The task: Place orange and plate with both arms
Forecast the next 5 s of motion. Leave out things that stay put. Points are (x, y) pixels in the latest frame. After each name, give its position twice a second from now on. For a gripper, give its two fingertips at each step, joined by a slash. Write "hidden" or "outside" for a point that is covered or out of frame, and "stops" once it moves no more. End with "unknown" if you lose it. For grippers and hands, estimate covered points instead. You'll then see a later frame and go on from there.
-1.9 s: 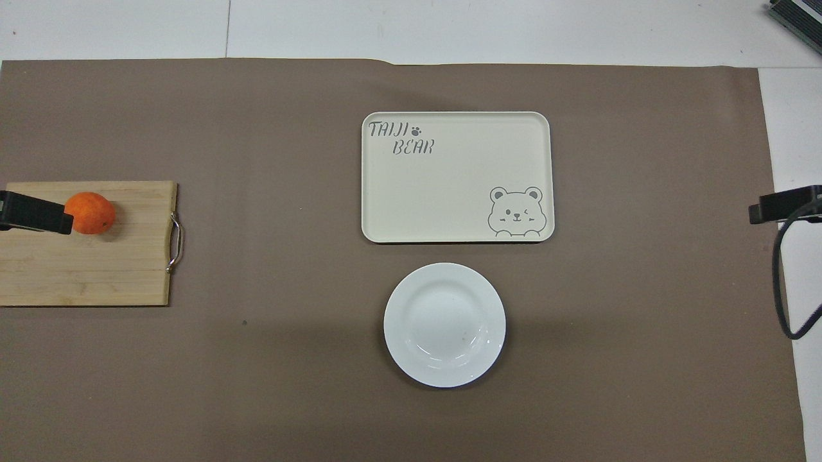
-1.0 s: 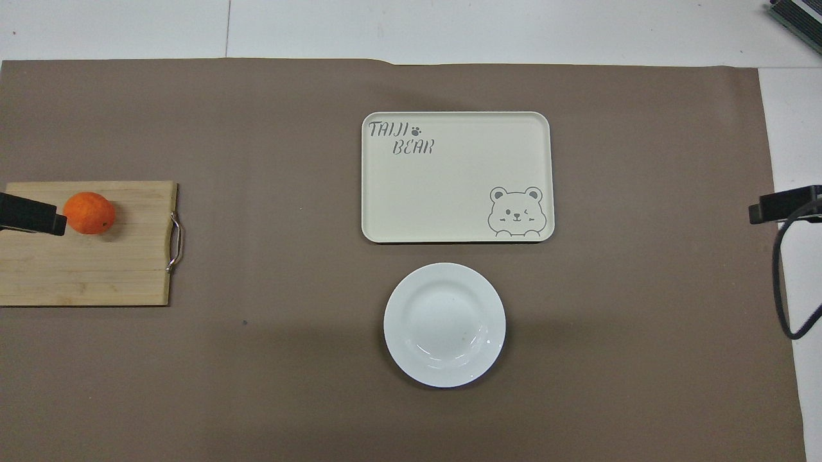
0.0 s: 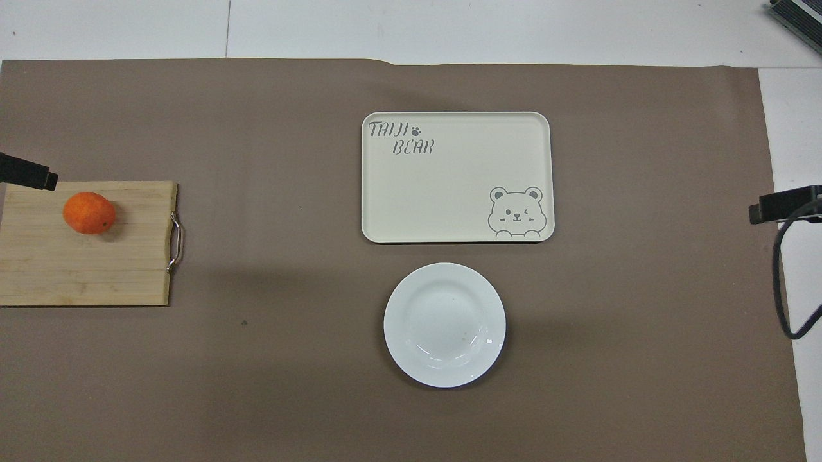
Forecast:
orange: (90, 213) (90, 213) (90, 213) (89, 213) (114, 198) (262, 213) hidden hidden hidden (462, 346) (462, 346)
robot's left gripper: (53, 167)/outside (80, 177)/(33, 160) (110, 202)/(68, 186) (109, 219)/(70, 204) (129, 204)/(95, 187) (284, 214)/(252, 193) (415, 283)/(383, 260) (466, 337)/(435, 313) (469, 335)/(429, 309) (431, 300)/(384, 278) (326, 232)/(273, 220)

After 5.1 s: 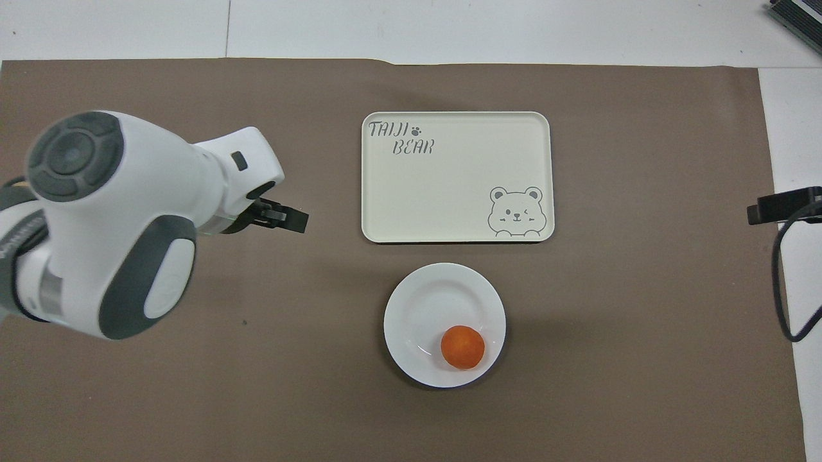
orange: (462, 346) (462, 346) (462, 346) (462, 346) (462, 346) (462, 346) (462, 346) (462, 346) (456, 344) (423, 321) (405, 297)
white round plate: (444, 325) (444, 325) (444, 325) (444, 325) (444, 325) (444, 325) (444, 325) (444, 325) (441, 322) (435, 315) (436, 300)
robot's left gripper: (285, 217)/(231, 204) (143, 193)/(78, 177) (80, 202)/(7, 186) (84, 215)/(12, 200) (88, 224)/(16, 212) (82, 227)/(10, 217) stops
robot's right gripper: outside/(752, 215) (701, 215)/(645, 219) (583, 250)/(541, 249) (556, 293)/(516, 291) (548, 312)/(512, 307) (530, 321)/(498, 315) (519, 326)/(488, 322) (509, 335)/(481, 329) (492, 332)/(489, 332) (487, 317)/(485, 316) (484, 303)/(483, 302)

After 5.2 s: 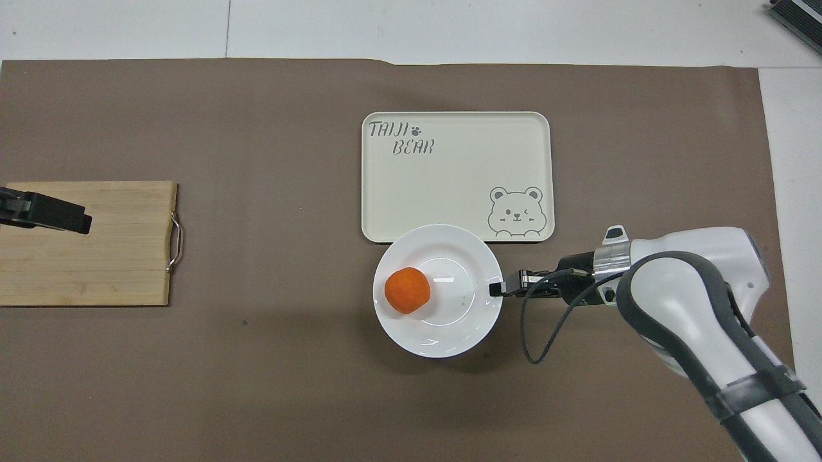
orange: (407, 290) (429, 217) (423, 172) (411, 159) (407, 171) (417, 167) stops
white round plate: (438, 291) (455, 239) (455, 172) (440, 165) (435, 174) stops
robot's right gripper: (492, 291)/(490, 290) (513, 245)/(512, 244) (510, 179)/(509, 178) (477, 174)/(475, 173) (486, 179)/(485, 178) (519, 176)/(500, 167) (573, 166)/(538, 160) (643, 178)/(596, 174) (722, 199)/(666, 197) (791, 215)/(723, 215) outside/(765, 232)

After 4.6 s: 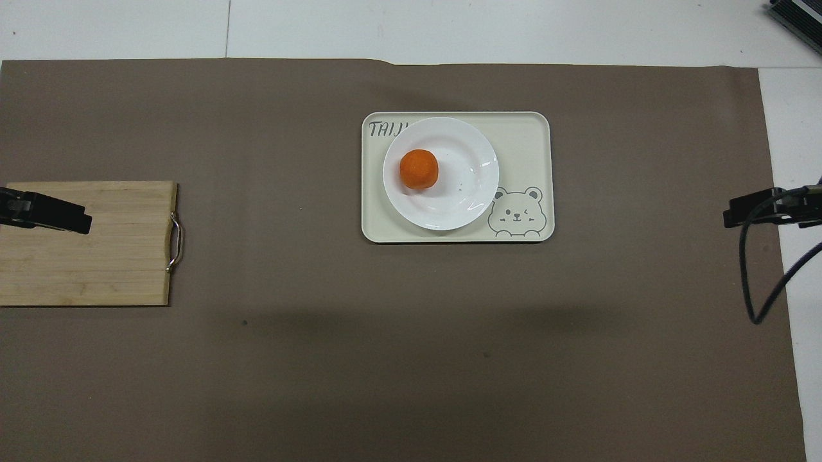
robot's right gripper: (799, 219)/(729, 218) outside/(771, 232) outside/(764, 233) outside/(758, 237) stops

